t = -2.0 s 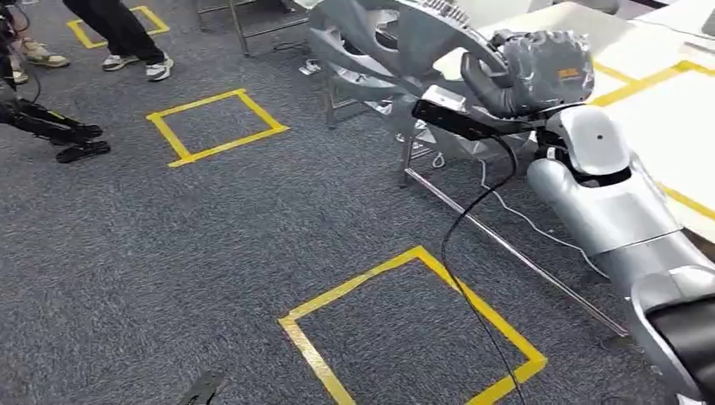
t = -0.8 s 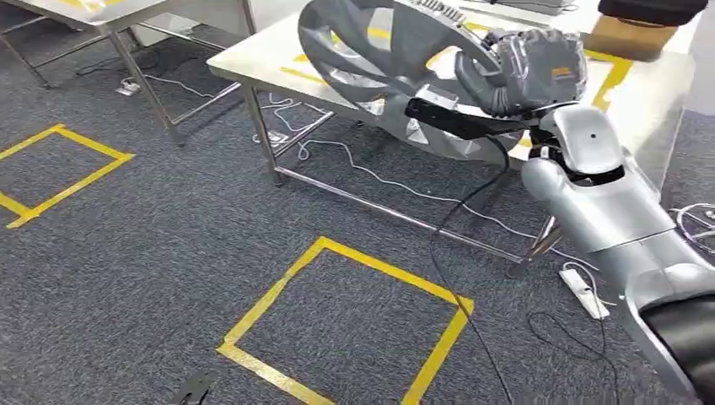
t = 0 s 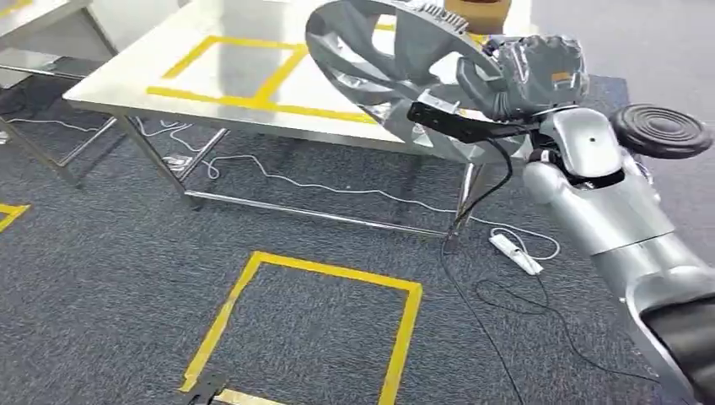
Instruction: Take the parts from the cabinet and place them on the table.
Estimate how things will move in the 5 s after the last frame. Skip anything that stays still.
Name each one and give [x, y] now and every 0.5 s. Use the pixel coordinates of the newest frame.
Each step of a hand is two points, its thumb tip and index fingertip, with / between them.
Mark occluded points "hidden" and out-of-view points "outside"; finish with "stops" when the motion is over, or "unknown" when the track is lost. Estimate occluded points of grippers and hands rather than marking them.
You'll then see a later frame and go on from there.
silver plastic hubcap: [413, 76] [411, 78] [413, 78] [408, 81] [406, 91] [403, 101] [387, 96] [374, 103] [368, 100] [359, 98] [347, 98]
right robot hand: [464, 63]/[484, 49] [466, 68]/[487, 55] [467, 69]/[488, 55] [465, 72]/[485, 57] [459, 83]/[478, 69] [454, 94]/[471, 81] [437, 86]/[455, 69] [418, 92]/[437, 73] [412, 87]/[430, 69] [403, 86]/[422, 67] [394, 86]/[412, 66]

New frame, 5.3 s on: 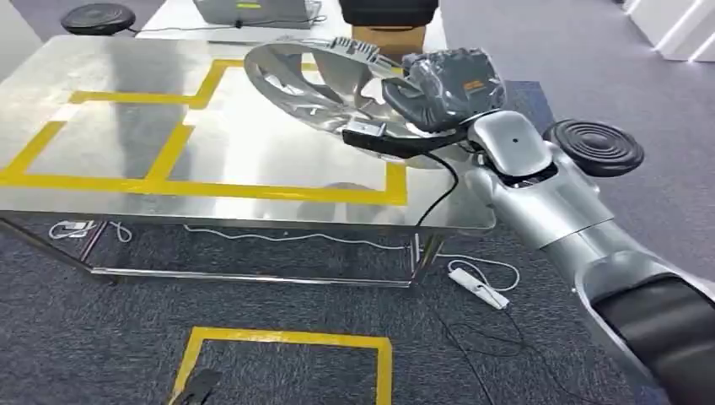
silver plastic hubcap: [341, 98] [334, 96] [328, 93] [341, 112] [351, 120] [357, 124] [341, 131] [334, 139] [328, 146] [323, 154] [322, 160]
right robot hand: [388, 86]/[407, 65] [383, 85]/[402, 63] [378, 83]/[396, 62] [382, 99]/[400, 78] [403, 115]/[419, 99] [412, 142]/[427, 129] [390, 154]/[403, 130] [382, 158]/[394, 131] [373, 164]/[384, 132] [368, 170]/[370, 126] [366, 174]/[360, 121]

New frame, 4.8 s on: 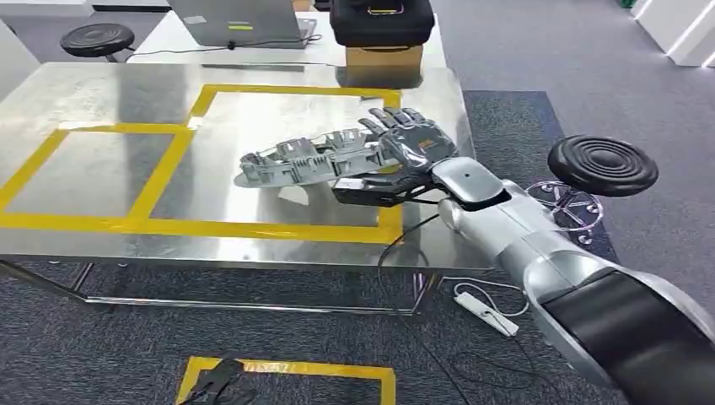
silver plastic hubcap: [322, 160] [322, 160] [327, 147] [332, 136] [338, 147] [346, 163] [346, 166] [346, 167] [347, 168] [322, 164] [330, 155]
right robot hand: [366, 173]/[360, 120] [366, 176]/[360, 122] [375, 172]/[378, 139] [381, 169]/[393, 153] [382, 136]/[405, 101] [393, 77]/[437, 13] [410, 65]/[461, 1] [419, 79]/[467, 23] [426, 88]/[475, 35] [437, 91]/[486, 40] [446, 104]/[493, 55]

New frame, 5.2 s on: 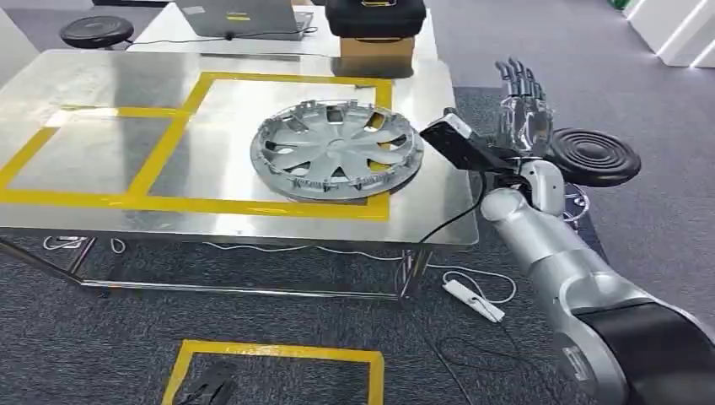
silver plastic hubcap: [336, 151] [323, 139] [341, 126] [332, 114] [353, 105] [343, 96] [354, 93] [394, 91] [433, 89] [501, 96] [590, 110]
right robot hand: [449, 111]/[496, 63] [458, 123]/[507, 76] [477, 129]/[525, 83] [525, 131]/[580, 87] [594, 201]/[645, 177] [560, 317]/[589, 335] outside outside outside outside outside

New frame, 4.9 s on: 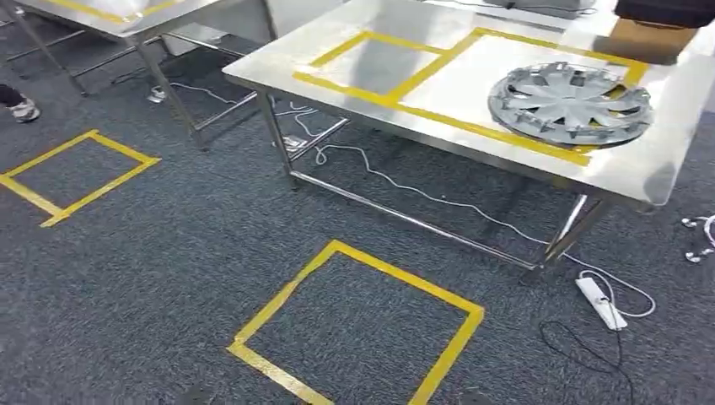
silver plastic hubcap: [571, 105] [668, 137] [708, 161] hidden hidden hidden hidden hidden hidden hidden hidden

